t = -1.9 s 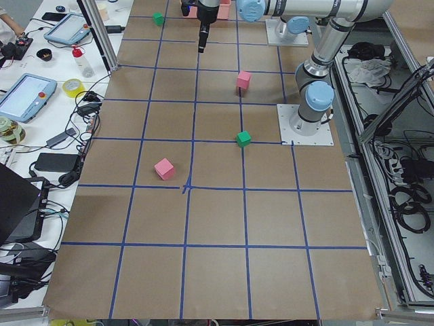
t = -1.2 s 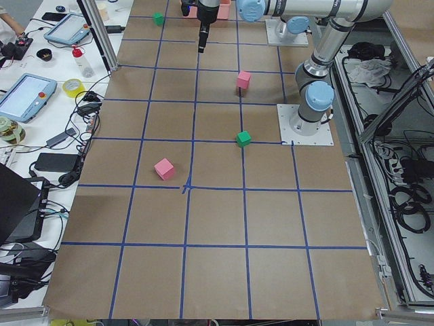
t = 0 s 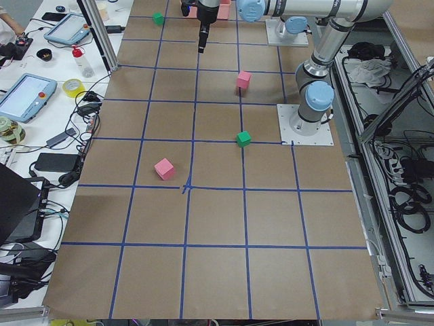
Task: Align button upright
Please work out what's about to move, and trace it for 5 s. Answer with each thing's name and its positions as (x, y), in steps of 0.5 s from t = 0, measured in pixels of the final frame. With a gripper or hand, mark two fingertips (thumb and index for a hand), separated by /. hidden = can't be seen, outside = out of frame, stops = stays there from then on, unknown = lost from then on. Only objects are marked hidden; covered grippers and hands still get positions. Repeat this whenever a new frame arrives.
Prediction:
robot's right gripper: outside outside outside outside (206, 5)/outside (210, 8)/(212, 0) (213, 10)/(215, 3) (214, 11)/(215, 4) (213, 7)/(214, 4) (211, 1)/outside outside

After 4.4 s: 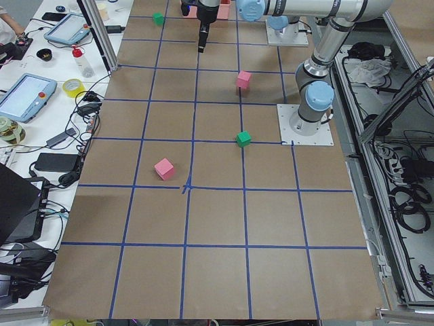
yellow-capped push button: hidden hidden hidden hidden hidden hidden (180, 41) (180, 51) (180, 61) (180, 67) (182, 69)
robot's right gripper: (211, 3)/(212, 0) outside outside outside (189, 4)/(190, 1) (179, 24)/(180, 21) (173, 43)/(174, 40) (171, 56)/(172, 53) (172, 63)/(173, 60) (175, 69)/(176, 66) (177, 71)/(178, 67)

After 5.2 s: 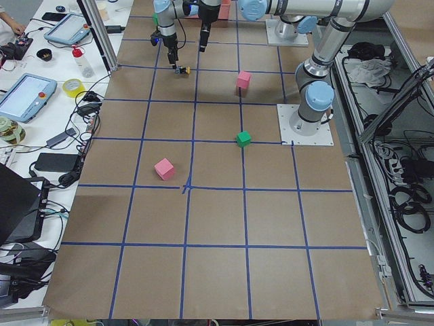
human hand: (24, 31)/(22, 35) (41, 20)/(52, 14) outside outside outside outside outside outside outside outside outside
robot's left gripper: (202, 52)/(203, 39) (201, 53)/(203, 40) (200, 56)/(201, 42) (195, 58)/(195, 45) (190, 62)/(189, 49) (188, 67)/(188, 55) (189, 71)/(188, 59) (189, 73)/(188, 62) (188, 77)/(188, 67) stops
robot's right gripper: (176, 69)/(178, 62) (176, 49)/(178, 39) (179, 24)/(182, 15) (181, 15)/(184, 6) (177, 10)/(181, 0) (173, 4)/outside outside outside outside outside (185, 0)/outside

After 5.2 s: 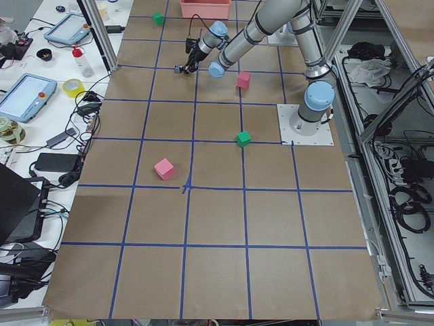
yellow-capped push button: (182, 69) (183, 66) (185, 63) (188, 63) (191, 72) (193, 82) hidden hidden hidden hidden hidden
robot's left gripper: (186, 74)/(186, 69) (185, 70)/(185, 65) (190, 67)/(190, 62) (194, 66)/(194, 61) (195, 75)/(194, 69) (197, 83)/(196, 77) (196, 93)/(195, 86) (193, 95)/(190, 88) (192, 93)/(187, 88) (189, 95)/(182, 91) (188, 91)/(181, 88)

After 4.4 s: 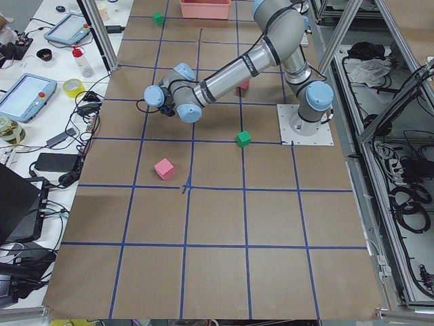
robot's left gripper: (190, 96)/(184, 91) (187, 92)/(180, 89) (191, 90)/(183, 87) (191, 93)/(184, 89) (192, 94)/(184, 91) (193, 93)/(186, 92) (187, 99)/(180, 98) (184, 97)/(176, 97) (184, 96)/(177, 96) (184, 96)/(176, 96) (182, 89)/(175, 89)
robot's right gripper: (189, 1)/outside (189, 2)/outside (189, 1)/outside outside outside outside outside stops

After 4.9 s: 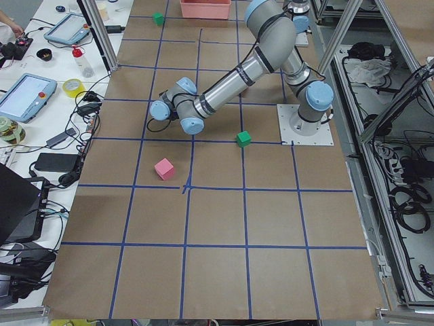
robot's left gripper: (183, 91)/(175, 91) (181, 80)/(174, 81) (181, 75)/(174, 75) (181, 71)/(174, 72) (182, 72)/(175, 72) (182, 72)/(175, 72) (185, 71)/(172, 72) (187, 68)/(171, 68) (190, 62)/(174, 57) (199, 64)/(185, 53) (204, 62)/(199, 49)

